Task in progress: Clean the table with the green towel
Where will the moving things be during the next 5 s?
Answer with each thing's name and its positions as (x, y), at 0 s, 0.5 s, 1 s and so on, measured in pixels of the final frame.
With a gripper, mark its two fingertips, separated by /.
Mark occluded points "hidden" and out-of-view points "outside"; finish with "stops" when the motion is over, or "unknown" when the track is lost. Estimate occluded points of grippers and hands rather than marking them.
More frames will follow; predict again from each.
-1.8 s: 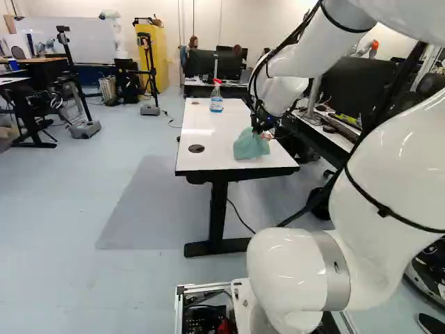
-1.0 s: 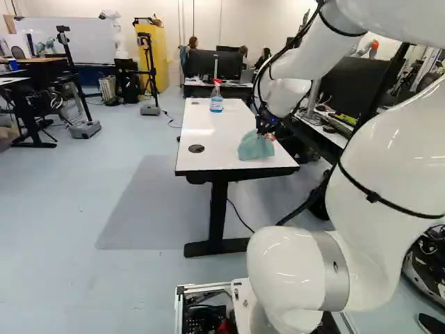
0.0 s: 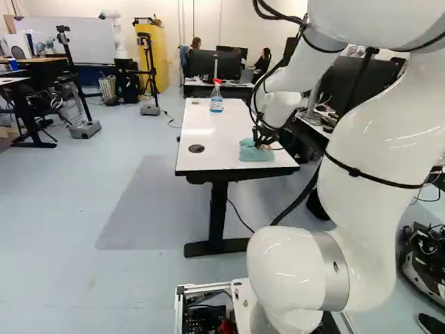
green towel: (256, 150) (257, 151) (256, 151) (258, 148) (255, 144) (250, 142) (244, 143) (245, 148) (250, 152) (258, 152) (262, 150)
robot's right gripper: (257, 149)/(257, 149) (256, 151)/(257, 151) (256, 152)/(256, 152) (258, 148)/(259, 148) (257, 143)/(258, 143) (249, 141)/(249, 141) (242, 143)/(243, 143) (243, 148)/(244, 148) (249, 152)/(250, 152) (260, 155)/(261, 155) (268, 152)/(269, 153)

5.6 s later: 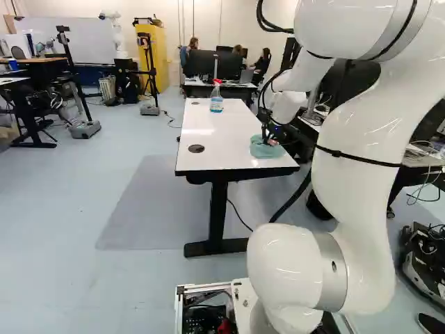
green towel: (266, 148) (259, 143) (251, 141) (243, 143) (239, 145) (239, 147) (238, 150) (238, 151) (239, 153) stops
robot's right gripper: (265, 147)/(266, 147) (257, 142)/(258, 143) (248, 140)/(249, 140) (240, 141)/(240, 141) (235, 144)/(236, 145) (235, 149)/(236, 150) (236, 146)/(237, 147) (238, 143)/(238, 144) (239, 146)/(240, 147) (239, 147)/(240, 147) (241, 142)/(242, 142)

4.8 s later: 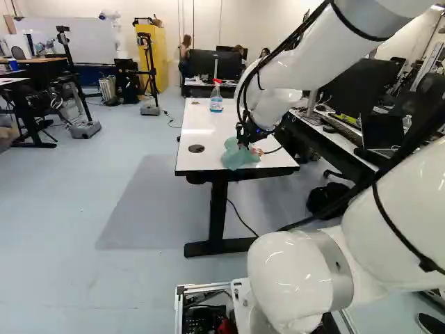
green towel: (240, 154) (245, 150) (250, 146) (250, 142) (250, 143) (249, 145) (249, 147) (249, 148) (248, 148) (252, 149) (257, 148)
robot's right gripper: (240, 145)/(240, 146) (245, 136)/(246, 136) (251, 132)/(252, 132) (251, 128)/(251, 128) (250, 131)/(251, 131) (249, 137)/(250, 138) (248, 143)/(249, 143) (248, 144)/(248, 144) (246, 148)/(247, 148) (248, 149)/(248, 149) (257, 149)/(258, 149)

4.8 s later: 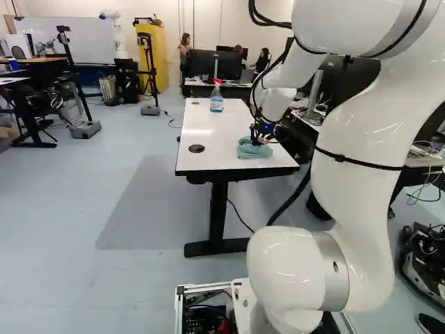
robot's right gripper: (253, 149)/(254, 149) (261, 147)/(261, 147) (258, 143)/(259, 143) (250, 140)/(251, 140) (243, 142)/(244, 142) (240, 146)/(240, 146) (240, 151)/(240, 151) (246, 156)/(247, 156) (255, 153)/(255, 154) (254, 148)/(254, 149) (248, 144)/(249, 144)

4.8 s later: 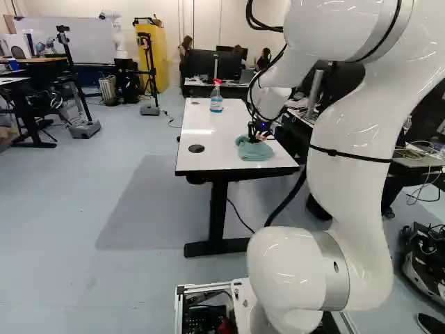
green towel: (254, 149) (247, 145) (239, 143) (236, 144) (239, 147) (237, 148) (236, 149) (235, 149) (229, 147) (223, 147) (220, 150)
robot's right gripper: (251, 145)/(252, 146) (243, 141)/(244, 142) (234, 139)/(235, 140) (231, 143)/(232, 143) (237, 144)/(237, 144) (234, 141)/(235, 142) (232, 138)/(233, 139) (232, 139)/(233, 139) (226, 133)/(227, 133) (218, 131)/(219, 131) (212, 128)/(227, 132)

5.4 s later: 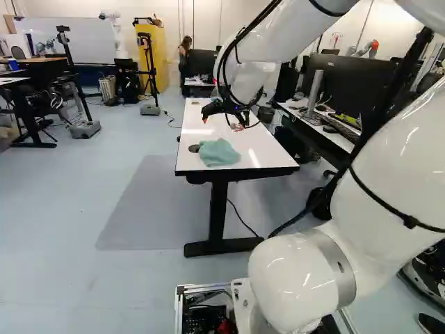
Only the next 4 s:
robot's right gripper: (206, 123)/(234, 131) (207, 120)/(235, 128) (208, 120)/(237, 128) (211, 123)/(239, 130) (216, 128)/(244, 134) (221, 135)/(249, 139) (226, 142)/(254, 144) (227, 147)/(257, 148) (228, 151)/(258, 151)

